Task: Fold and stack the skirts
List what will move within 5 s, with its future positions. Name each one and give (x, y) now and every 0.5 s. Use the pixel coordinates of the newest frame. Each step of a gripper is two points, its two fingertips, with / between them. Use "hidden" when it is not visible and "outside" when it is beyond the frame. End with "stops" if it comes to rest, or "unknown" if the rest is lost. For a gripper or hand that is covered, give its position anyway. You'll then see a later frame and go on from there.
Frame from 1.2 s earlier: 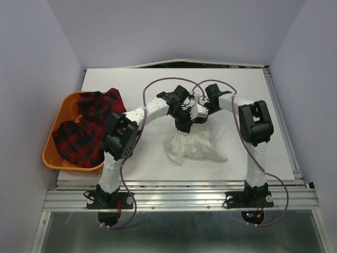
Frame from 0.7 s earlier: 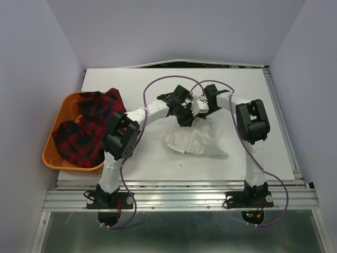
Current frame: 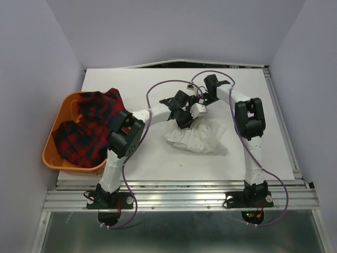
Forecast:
white skirt: (197, 136) (197, 134) (195, 132) (190, 129) (190, 128) (190, 128) (190, 127) (197, 123) (206, 117) (213, 111) (214, 111)
robot's left gripper: (189, 127)/(189, 127) (190, 125)/(191, 127) (184, 119)/(187, 121) (184, 112)/(186, 113) (177, 118)/(179, 117) (164, 100)/(170, 101) (180, 109)/(184, 110) (168, 116)/(173, 116) (155, 83)/(165, 87) (150, 82)/(161, 86) (148, 83)/(159, 86)
robot's right gripper: (186, 119)/(190, 117) (205, 109)/(211, 110) (211, 108)/(214, 108) (196, 122)/(197, 122) (186, 116)/(187, 116) (185, 120)/(187, 120) (185, 120)/(187, 120) (188, 119)/(191, 118) (206, 107)/(211, 105) (210, 89)/(220, 89) (203, 111)/(214, 112)

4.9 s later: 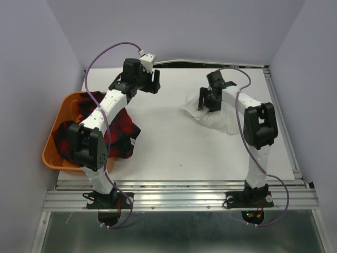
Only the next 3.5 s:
white skirt: (213, 111) (221, 110) (229, 110) (230, 111) (236, 96) (242, 85) stops
robot's left gripper: (148, 83)/(160, 86) (148, 85)/(159, 89) (152, 87)/(162, 91) (153, 86)/(163, 91) (151, 87)/(161, 91) (144, 86)/(157, 91) (138, 84)/(150, 87) (132, 77)/(146, 80)
robot's right gripper: (201, 109)/(212, 110) (215, 115)/(225, 111) (219, 104)/(232, 100) (224, 113)/(239, 111) (231, 100)/(246, 99) (236, 88)/(250, 88) (239, 79)/(254, 78) (242, 60)/(259, 57)

